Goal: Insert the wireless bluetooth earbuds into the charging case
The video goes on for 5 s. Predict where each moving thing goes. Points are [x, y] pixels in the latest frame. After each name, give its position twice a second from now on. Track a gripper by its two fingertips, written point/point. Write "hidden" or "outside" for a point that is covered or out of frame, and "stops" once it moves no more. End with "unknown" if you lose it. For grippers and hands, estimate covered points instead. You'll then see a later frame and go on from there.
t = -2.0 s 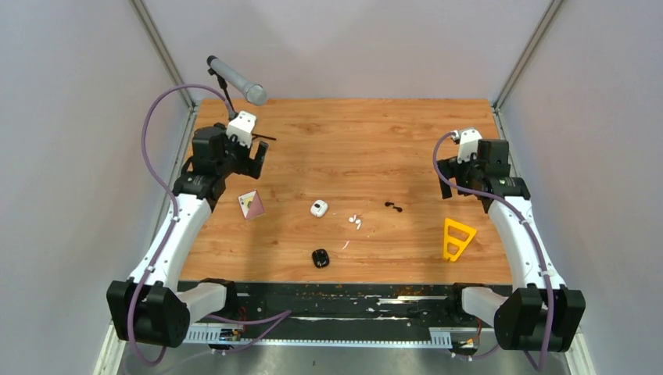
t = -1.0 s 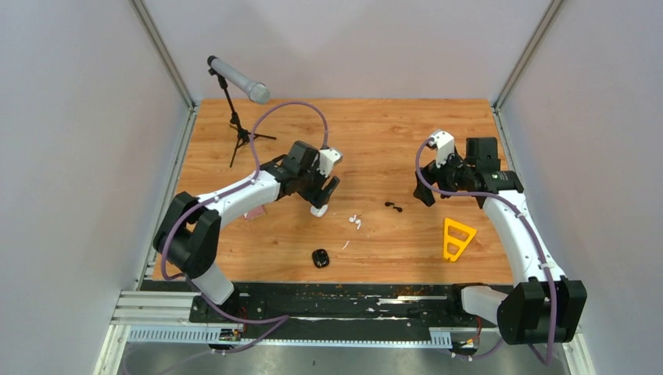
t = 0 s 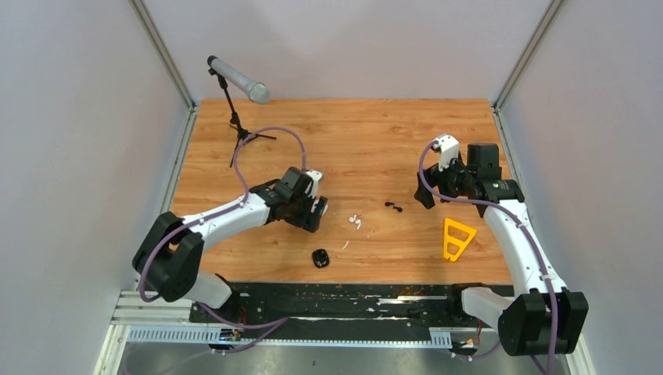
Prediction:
white charging case: [319, 208] hidden hidden hidden [325, 225] [325, 225] [324, 225] [324, 225] [323, 219] [321, 190] [330, 181]
robot's left gripper: [298, 219]/[318, 227] [311, 203]/[326, 211] [327, 209]/[330, 221] [337, 219]/[321, 234] [306, 181]/[310, 211] [268, 217]/[289, 216] [259, 217]/[280, 211] [263, 213]/[282, 207] [264, 215]/[282, 209] [305, 190]/[317, 190] [322, 185]/[328, 185]
robot's right gripper: [415, 196]/[438, 182] [415, 202]/[439, 189] [417, 202]/[441, 189] [416, 209]/[439, 196] [393, 217]/[398, 193] [341, 223]/[329, 205] [336, 232]/[321, 217] [334, 234]/[322, 217] [329, 229]/[324, 215] [323, 196]/[328, 180] [329, 195]/[336, 178]

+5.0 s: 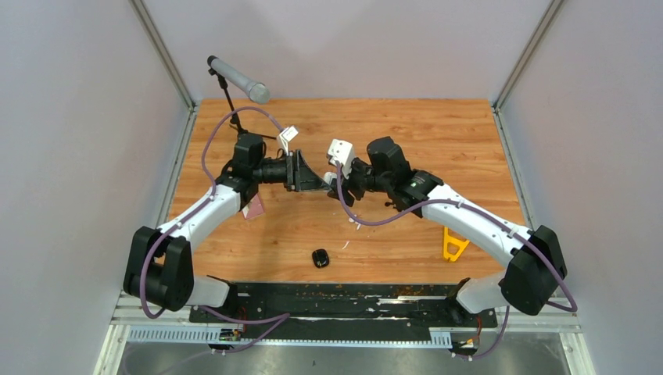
white charging case: [330, 180] [329, 175] [332, 172] [331, 183] [335, 205] [335, 202] [335, 199] [336, 197] [339, 192] [339, 197] [338, 205]
silver microphone on tripod: [239, 104] [239, 104] [239, 104] [242, 109] [255, 124] [253, 131] [254, 133] [260, 130] [270, 125] [279, 122] [288, 120]
robot's left gripper: [323, 186]/[328, 186] [326, 182]/[330, 181] [334, 179]/[337, 179] [327, 186]/[329, 189] [332, 203]/[332, 210] [332, 202]/[332, 209] [332, 200]/[332, 207] [333, 199]/[333, 206] [336, 191]/[336, 197] [339, 187]/[338, 193] [342, 187]/[342, 192]
robot's right gripper: [328, 194]/[335, 176] [326, 189]/[334, 172] [329, 186]/[337, 169] [354, 207]/[359, 186] [345, 208]/[346, 195] [341, 208]/[342, 196] [346, 209]/[347, 199] [370, 121]/[376, 105] [351, 125]/[356, 110] [358, 132]/[365, 116] [364, 138]/[370, 123]

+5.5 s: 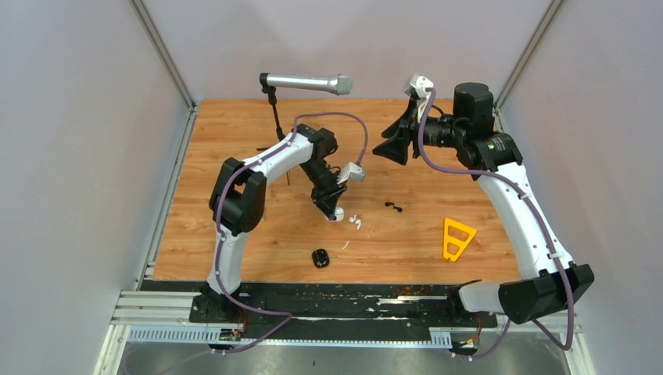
white charging case: [337, 214] [341, 210] [347, 199] [351, 191] [350, 190] [349, 190] [357, 166] [357, 157] [357, 159] [358, 169] [349, 184]
robot's left gripper: [333, 215]/[333, 219] [337, 205]/[337, 212] [347, 193]/[348, 200] [350, 194]/[350, 201] [345, 182]/[345, 193] [336, 161]/[338, 173] [321, 165]/[328, 185] [350, 163]/[352, 174] [355, 163]/[355, 168] [354, 170]/[354, 176] [344, 184]/[344, 190]
robot's right gripper: [374, 149]/[381, 134] [382, 186]/[387, 176] [355, 203]/[355, 193] [349, 201]/[349, 195] [349, 198]/[349, 190] [350, 198]/[351, 190] [358, 180]/[359, 174] [357, 167]/[358, 160] [357, 169]/[357, 162] [360, 186]/[363, 169] [358, 188]/[359, 173]

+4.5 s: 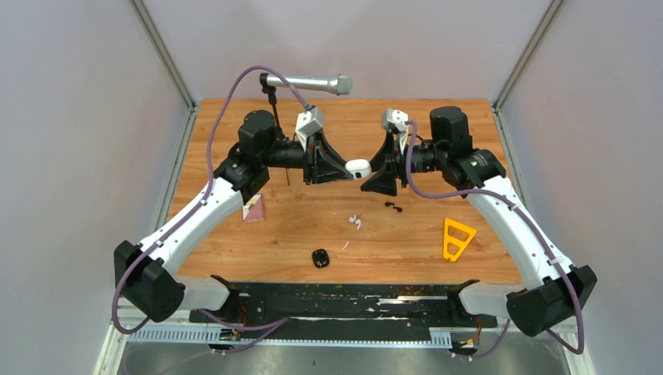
white charging case: [358, 169] [349, 184] [347, 184] [348, 178] [349, 172] stops
robot's left gripper: [354, 171]/[354, 176] [344, 184]/[344, 190] [344, 185]/[344, 190] [345, 181]/[345, 187] [346, 178]/[347, 190] [352, 174]/[352, 183] stops
robot's right gripper: [361, 186]/[363, 170] [358, 189]/[358, 174] [351, 186]/[352, 173] [352, 184]/[352, 177] [352, 177]/[353, 171] [351, 177]/[352, 170] [353, 171]/[353, 164] stops

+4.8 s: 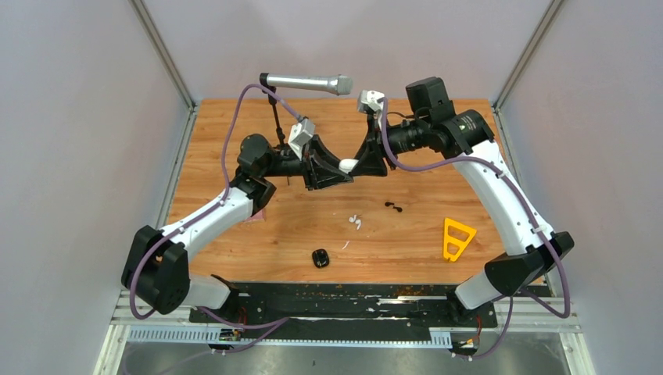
white charging case: [348, 166] [351, 173] [350, 174] [341, 169] [324, 170] [309, 164] [310, 167] [309, 170] [309, 172] stops
robot's left gripper: [355, 173]/[354, 179] [354, 180]/[354, 187] [352, 181]/[352, 188] [343, 176]/[344, 182] [326, 177]/[328, 182] [312, 171]/[314, 176] [312, 174]/[314, 179] [312, 177]/[314, 182] [312, 179]/[314, 184] stops
robot's right gripper: [353, 171]/[354, 161] [354, 161]/[356, 151] [356, 150]/[359, 137] [390, 185]/[397, 178] [373, 204]/[373, 199] [359, 212]/[358, 207] [362, 220]/[364, 215] [357, 219]/[362, 214] [359, 223]/[363, 219] [359, 222]/[362, 219] [364, 190]/[367, 186]

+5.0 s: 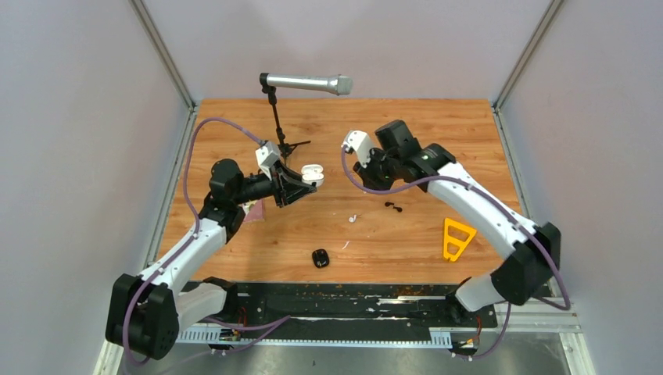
white charging case: [312, 175] [325, 178] stops
white earbud: hidden [366, 165] hidden hidden hidden [330, 173] [331, 172] [331, 174] stops
robot's left gripper: [314, 183]/[316, 188] [327, 185]/[328, 192] stops
robot's right gripper: [366, 186]/[368, 182] [364, 166]/[366, 160] [337, 178]/[337, 172] [332, 179]/[332, 173] [323, 179]/[322, 174] [331, 171]/[331, 166] [333, 170]/[333, 165] [334, 173]/[333, 168] [332, 177]/[332, 172] [332, 180]/[330, 169] [332, 181]/[331, 161]

